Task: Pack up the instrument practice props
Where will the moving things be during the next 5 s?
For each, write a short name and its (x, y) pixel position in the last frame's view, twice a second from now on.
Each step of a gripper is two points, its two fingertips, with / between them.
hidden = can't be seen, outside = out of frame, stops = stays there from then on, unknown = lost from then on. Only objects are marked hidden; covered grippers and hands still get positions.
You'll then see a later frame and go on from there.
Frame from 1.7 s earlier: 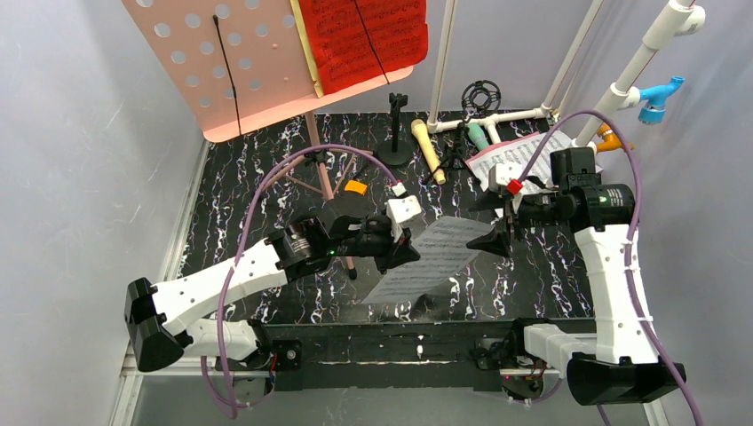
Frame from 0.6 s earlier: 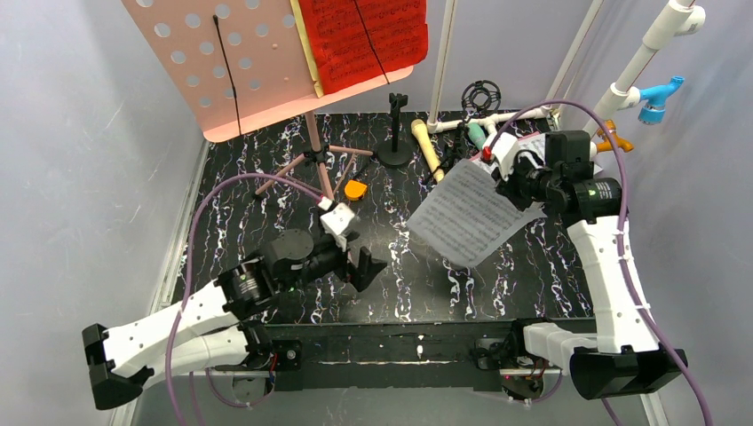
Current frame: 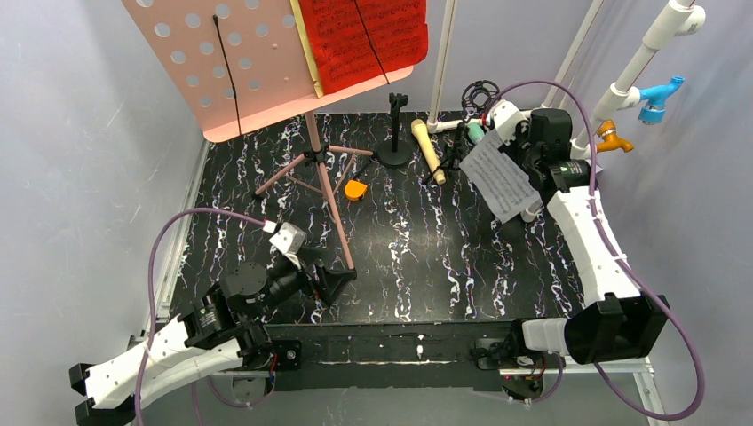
white sheet music page: (508, 175) (514, 175) (518, 175) (518, 175) (516, 175) (516, 174) (519, 172) (521, 171) stops
robot's left gripper: (328, 251)/(355, 271) (323, 255)/(350, 273) (321, 256)/(349, 274) (320, 255)/(348, 273) (317, 256)/(345, 274) stops
robot's right gripper: (528, 149)/(528, 149) (544, 135)/(544, 135) (543, 136)/(543, 136) (538, 128)/(538, 128) (534, 136)/(534, 136) (533, 131)/(533, 131) (535, 144)/(535, 144) (538, 137)/(538, 137) (540, 137)/(540, 137) (538, 145)/(539, 143) (534, 160)/(543, 134)

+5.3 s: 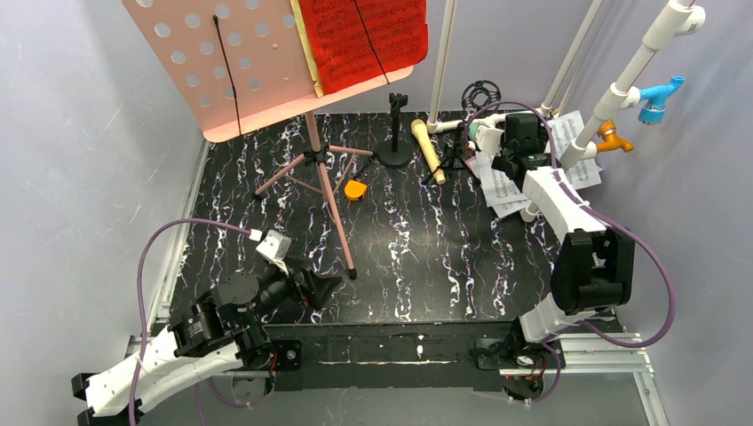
robot's right gripper: (535, 161)/(545, 133) (522, 170)/(542, 138) (491, 160)/(514, 125) (455, 123)/(477, 93) (448, 85)/(469, 60) (448, 70)/(468, 48) (443, 54)/(460, 42) (424, 52)/(437, 44) (415, 52)/(427, 42) stops

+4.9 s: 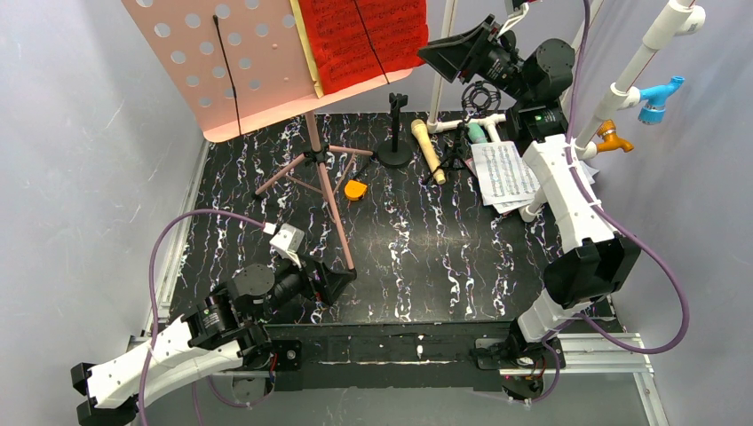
red sheet music page: (364, 33) (364, 33) (361, 33) (374, 27) (398, 17) (431, 23) (487, 49) (543, 75) (536, 119) (498, 177) (459, 236)
yellow sheet music page: (356, 33) (356, 33) (354, 33) (363, 31) (376, 29) (380, 29) stops
robot's left gripper: (326, 259)/(353, 273) (326, 259)/(354, 273) (326, 259)/(354, 273) (325, 259)/(353, 273) (324, 259)/(351, 273) (323, 260)/(351, 274) (323, 260)/(350, 274) (325, 261)/(351, 275) (347, 244)/(370, 274) (367, 245)/(390, 274) (366, 263)/(390, 285)
robot's right gripper: (419, 49)/(427, 43) (418, 44)/(427, 38) (416, 44)/(417, 43) (438, 24)/(438, 24) (476, 6)/(476, 6) outside outside outside (515, 56)/(515, 56) (483, 153)/(483, 153) (483, 175)/(483, 175)

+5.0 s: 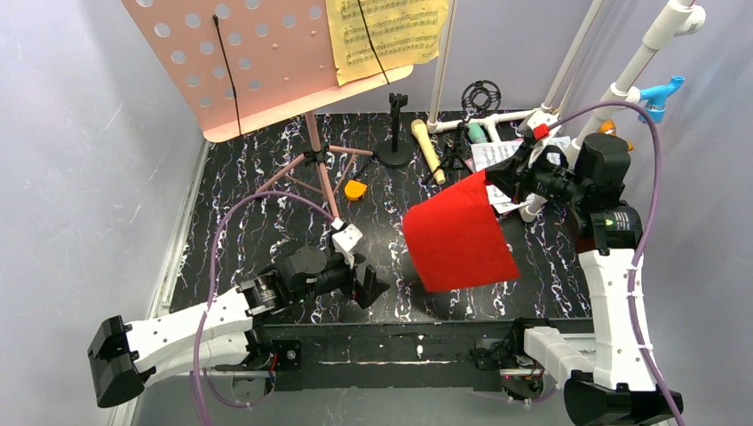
red sheet music page: (459, 237) (453, 236) (448, 238) (448, 238) (424, 240) (395, 243) (390, 248) (401, 256) (412, 264) (418, 263) (422, 261)
robot's left gripper: (366, 259)/(389, 284) (375, 274)/(397, 277) (382, 265)/(396, 260) (407, 253)/(413, 246) (411, 250)/(411, 250) (382, 248)/(382, 247) (388, 242)/(389, 243) (381, 251)/(381, 251) (408, 265)/(407, 266) (413, 282)/(413, 282) (418, 280)/(417, 280)
robot's right gripper: (481, 170)/(481, 170) (477, 192)/(477, 192) (470, 190)/(470, 190) (466, 187)/(466, 187) (467, 191)/(467, 191) (470, 222)/(487, 192) (474, 196)/(496, 164) (466, 191)/(485, 168) (455, 204)/(463, 192) (440, 224)/(447, 218) (430, 240)/(437, 238)

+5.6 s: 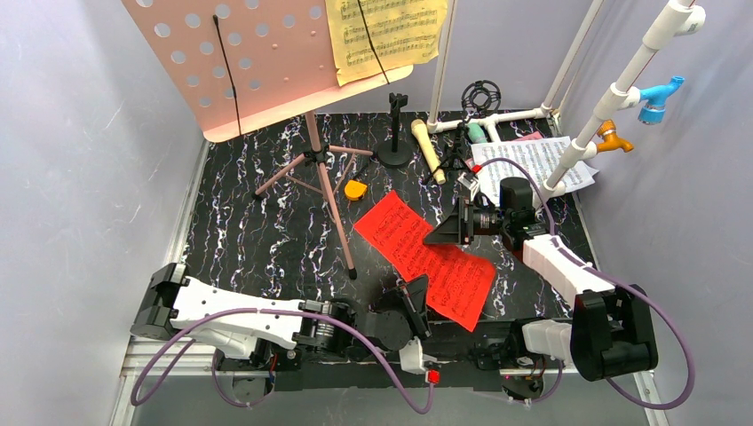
red sheet music page: (426, 259) (427, 258) (424, 249) (469, 197) (510, 175) (517, 175) (516, 176) (514, 176) (515, 174) (508, 175) (507, 177)
robot's left gripper: (427, 277)/(426, 277) (429, 277)/(428, 277) (423, 269)/(406, 281) (364, 247)/(377, 283) (350, 257)/(376, 291) (345, 263)/(375, 294) (343, 264)/(373, 294) (343, 265)/(373, 294) (343, 266)/(373, 296) (342, 266)/(372, 296) (335, 263)/(367, 290)
robot's right gripper: (423, 238)/(429, 240) (424, 235)/(425, 236) (434, 209)/(434, 209) (483, 165)/(483, 165) (524, 143)/(524, 143) (533, 125)/(533, 125) (533, 148)/(533, 148) (533, 147)/(533, 147) (531, 150)/(541, 149) (518, 137)/(544, 133) (472, 148)/(499, 126)

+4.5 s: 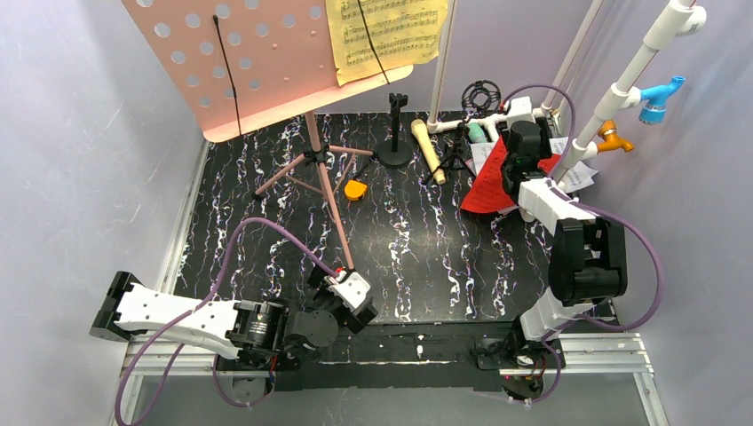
yellow sheet music page: (385, 29) (385, 29) (385, 29) (385, 29) (385, 29) (385, 29) (386, 29) (410, 39) (453, 58) (470, 114) (474, 190)
robot's left gripper: (342, 266)/(372, 296) (338, 264)/(369, 293) (330, 264)/(363, 290) (328, 264)/(361, 289) (326, 264)/(359, 288) stops
robot's right gripper: (526, 143)/(547, 140) (487, 143)/(517, 127) (454, 131)/(477, 105) (444, 71)/(464, 51) (433, 43)/(454, 23) (414, 28)/(434, 11) (424, 11)/(424, 11) outside (520, 34)/(520, 34) (514, 144)/(514, 144) (509, 201)/(509, 201)

